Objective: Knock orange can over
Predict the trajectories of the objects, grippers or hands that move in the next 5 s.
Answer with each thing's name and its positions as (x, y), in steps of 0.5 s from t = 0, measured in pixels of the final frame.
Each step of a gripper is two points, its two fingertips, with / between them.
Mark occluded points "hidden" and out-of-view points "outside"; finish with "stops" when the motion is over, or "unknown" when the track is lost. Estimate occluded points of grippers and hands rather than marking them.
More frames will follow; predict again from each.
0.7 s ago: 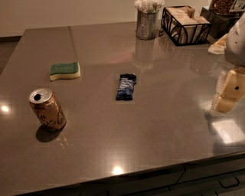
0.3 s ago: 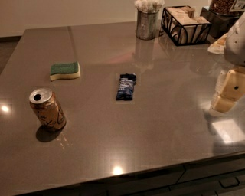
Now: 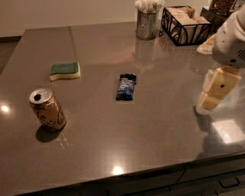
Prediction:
orange soda can: (48, 110) (48, 110) (48, 110) (48, 110) (48, 110) (48, 110) (48, 110) (48, 110) (47, 110) (52, 107) (70, 95)
robot gripper: (203, 112)/(198, 50) (169, 109)/(170, 51) (140, 111)/(144, 54) (113, 115)/(120, 58) (86, 119)/(96, 62) (65, 127)/(78, 71) (48, 134)/(63, 77) (37, 134)/(52, 83) (32, 124)/(43, 91) (35, 113)/(44, 92) (54, 99)/(63, 79)

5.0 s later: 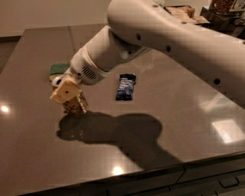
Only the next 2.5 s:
orange soda can: (70, 95) (84, 96) (98, 97) (108, 98) (108, 102) (105, 108)
robot gripper: (54, 99)/(63, 79) (71, 104)/(76, 84) (87, 109)/(90, 89) (100, 113)/(100, 93) (101, 118)/(99, 98) (102, 129)/(97, 90)

